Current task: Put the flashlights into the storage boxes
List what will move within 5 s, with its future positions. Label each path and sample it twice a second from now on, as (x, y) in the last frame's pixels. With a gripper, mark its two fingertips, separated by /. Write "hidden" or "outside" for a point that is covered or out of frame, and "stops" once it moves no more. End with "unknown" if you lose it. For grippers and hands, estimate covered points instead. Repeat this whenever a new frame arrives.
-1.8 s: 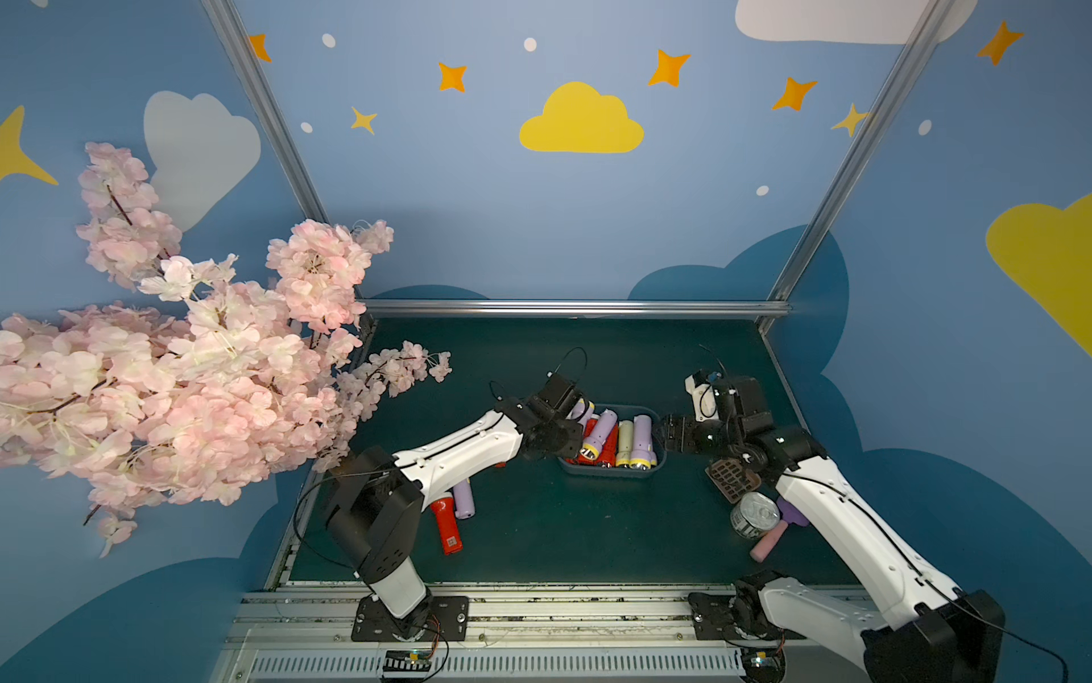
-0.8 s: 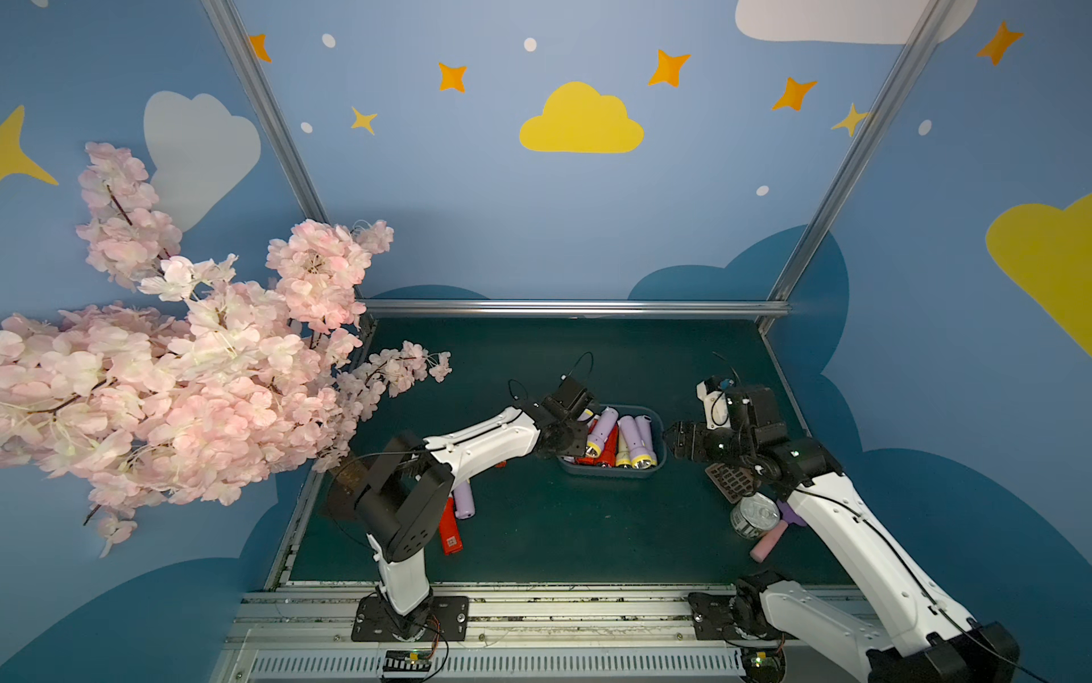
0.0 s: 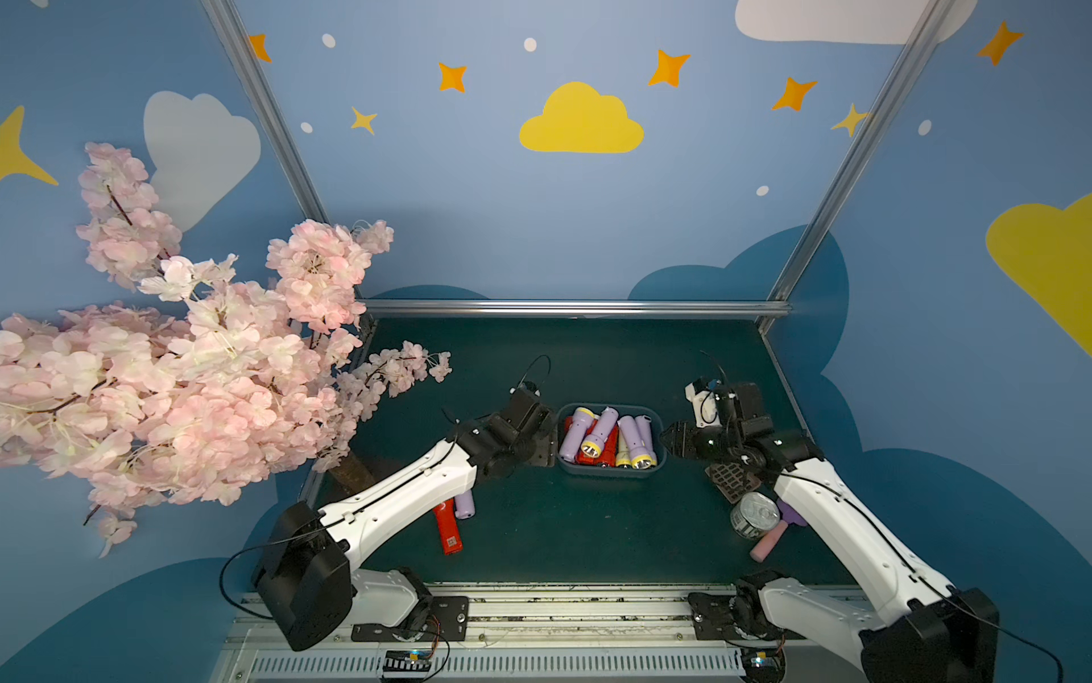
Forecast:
red flashlight: hidden (503, 441) (503, 441) (505, 441) (507, 442) (516, 435) (556, 420) (609, 427) (621, 435) stops
left gripper: (522, 442)/(549, 449) (498, 446)/(526, 450) (489, 447)/(519, 451) (493, 448)/(518, 451) (496, 450)/(517, 452) (504, 445)/(525, 448) (541, 434)/(561, 439) (594, 437)/(614, 444) (607, 442)/(626, 449) stops
right gripper: (665, 429)/(665, 452) (644, 421)/(644, 444) (636, 417)/(636, 440) (637, 416)/(637, 438) (636, 414)/(637, 436) (640, 417)/(640, 439) (650, 429)/(650, 451) (662, 435)/(662, 458) (667, 437)/(667, 459) (663, 436)/(663, 458) (655, 431)/(655, 454)

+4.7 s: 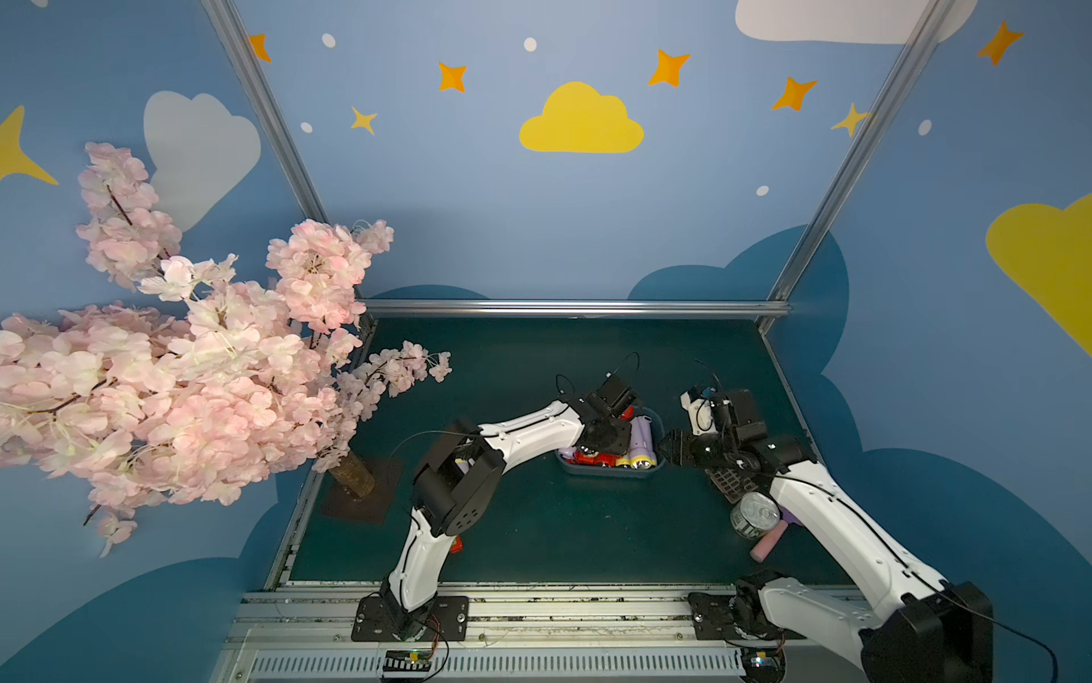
left gripper: (607, 437)/(626, 444) (606, 441)/(625, 447) (604, 441)/(623, 447) (602, 440)/(621, 447) (602, 439)/(621, 446) (607, 441)/(626, 447) (613, 441)/(631, 447) (613, 441)/(633, 447) (616, 441)/(640, 447) (613, 441)/(642, 447) (584, 441)/(613, 447)
right gripper: (662, 435)/(662, 458) (650, 429)/(650, 451) (633, 423)/(636, 444) (630, 422)/(637, 441) (635, 423)/(650, 441) (640, 420)/(655, 439) (642, 420)/(657, 439) (655, 420)/(660, 440) (660, 423)/(662, 445) (660, 425)/(661, 446) (649, 428)/(651, 450)

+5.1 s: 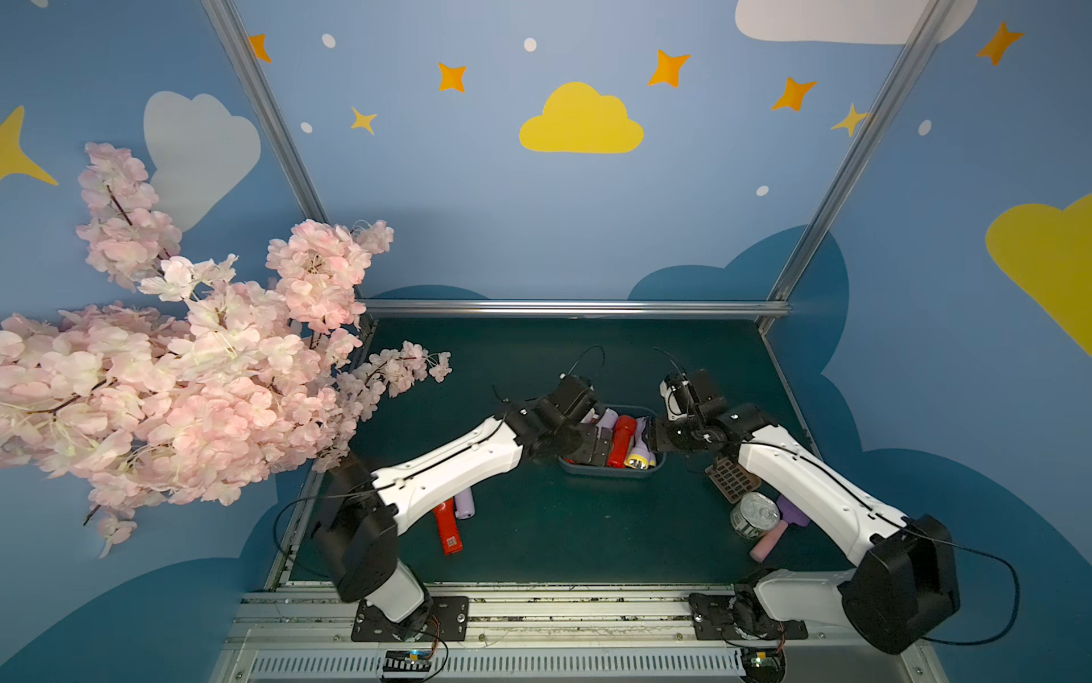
purple flashlight: (461, 488) hidden hidden hidden hidden (461, 488) (462, 488) (468, 487) (472, 486) (482, 477) (527, 449)
left gripper: (577, 441)/(606, 447) (495, 478)/(524, 483) (479, 491)/(509, 496) (465, 501)/(496, 504) (463, 500)/(495, 501) (465, 491)/(499, 485) (463, 494)/(494, 488) (462, 495)/(488, 490) (465, 495)/(487, 490) (476, 485)/(498, 481) (518, 455)/(539, 457)
right gripper: (647, 429)/(648, 451) (577, 425)/(584, 447) (556, 420)/(564, 443) (572, 423)/(578, 445) (596, 428)/(603, 450) (613, 426)/(618, 449) (613, 428)/(618, 451) (614, 431)/(619, 454) (613, 429)/(618, 451) (615, 429)/(620, 452) (627, 432)/(630, 456)

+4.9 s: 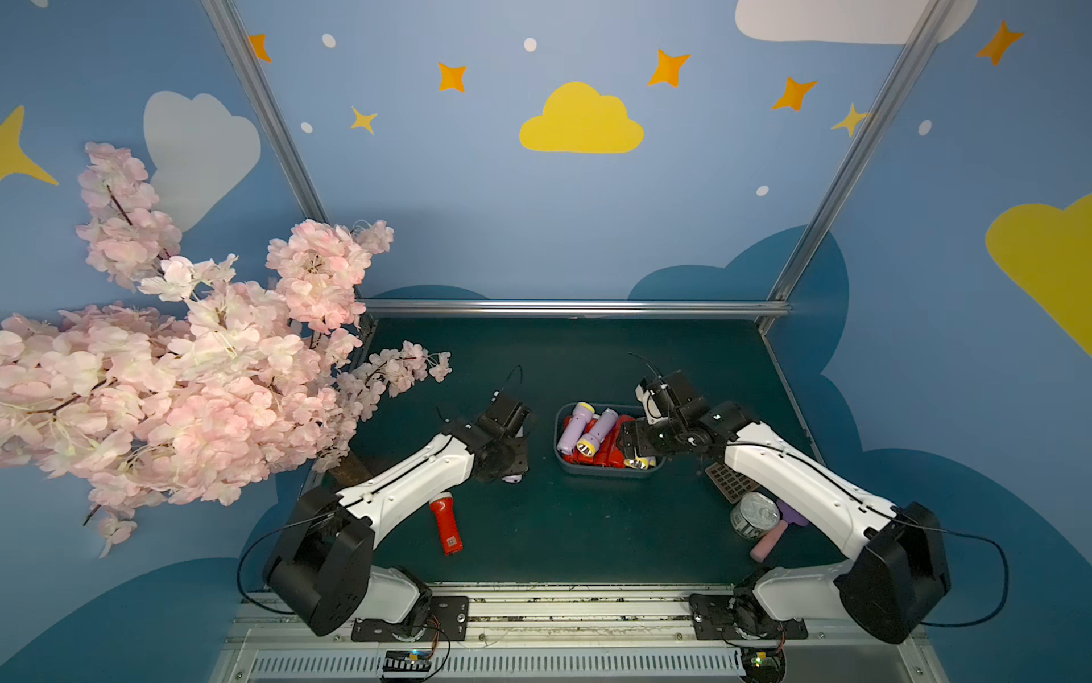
purple flashlight: (510, 456) (573, 430) (606, 429) stops
left gripper: (502, 463)/(524, 463) (561, 435)/(582, 441) (595, 434)/(618, 439) (597, 437)/(620, 442) (593, 438)/(622, 443) (581, 438)/(610, 445) (523, 472)/(552, 480) (477, 518)/(508, 518) (454, 538)/(486, 530) (443, 541)/(475, 533) (445, 540)/(472, 531)
right gripper: (621, 432)/(625, 456) (645, 434)/(647, 458) (660, 435)/(660, 459) (662, 435)/(662, 459) (664, 435)/(664, 459) (664, 436)/(664, 460) (653, 438)/(653, 462) (621, 442)/(626, 466) (619, 442)/(625, 466) (624, 436)/(628, 460) (626, 434)/(629, 458)

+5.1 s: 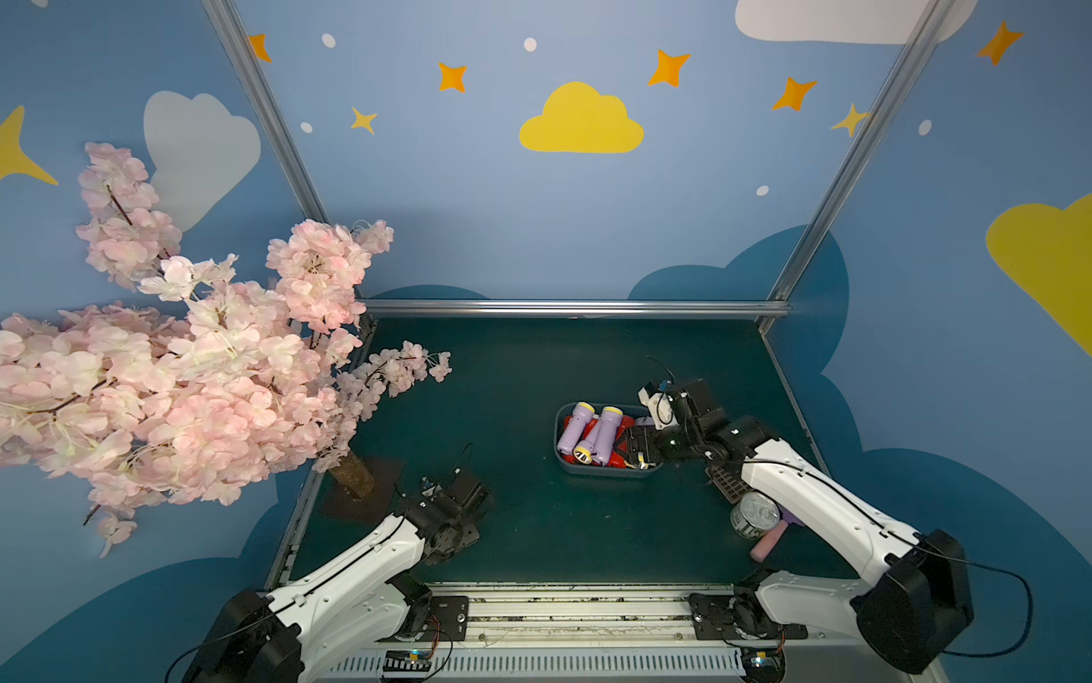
left gripper: (445, 540)/(471, 531) (453, 532)/(476, 525) (484, 501)/(507, 499) (538, 457)/(560, 460) (571, 437)/(592, 443) (576, 436)/(599, 441) (578, 437)/(603, 442) (579, 432)/(607, 437) (579, 425)/(608, 430) (563, 422)/(591, 428) (537, 420)/(565, 427)
right gripper: (626, 434)/(630, 458) (626, 434)/(630, 458) (632, 436)/(635, 460) (648, 440)/(649, 464) (660, 441)/(660, 465) (665, 439)/(665, 463) stops

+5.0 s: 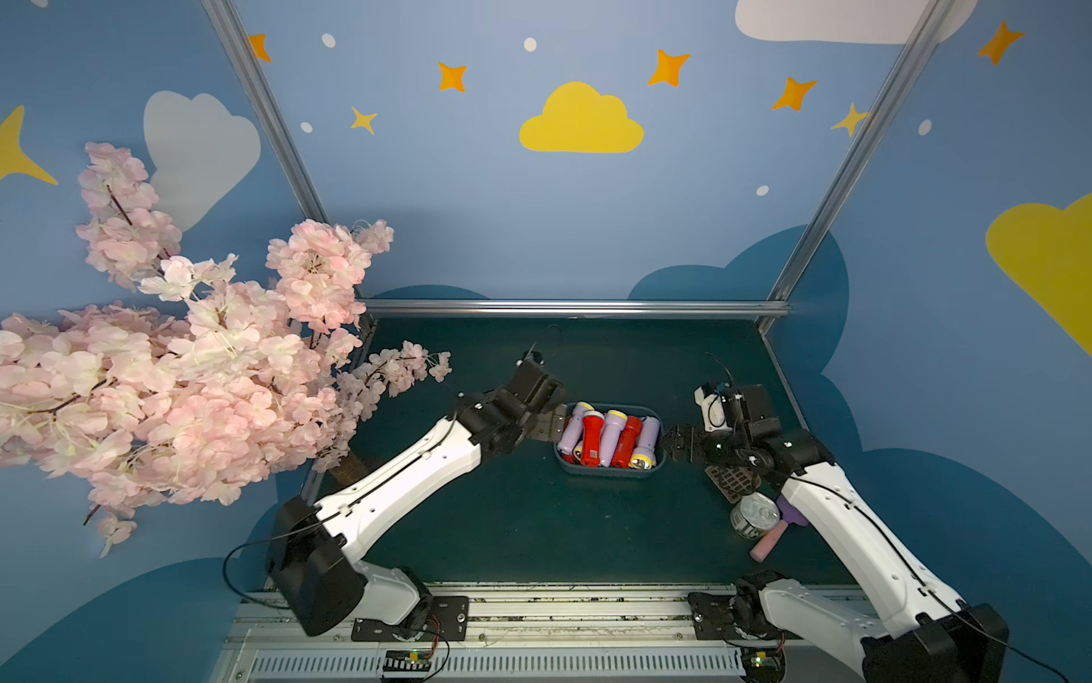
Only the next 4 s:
left gripper: (537, 420)/(565, 427) (471, 442)/(499, 446) (453, 437)/(475, 444) (456, 429)/(457, 448) stops
right gripper: (671, 434)/(671, 458) (694, 423)/(690, 449) (705, 424)/(700, 448) (698, 428)/(696, 450) (690, 424)/(691, 447) stops

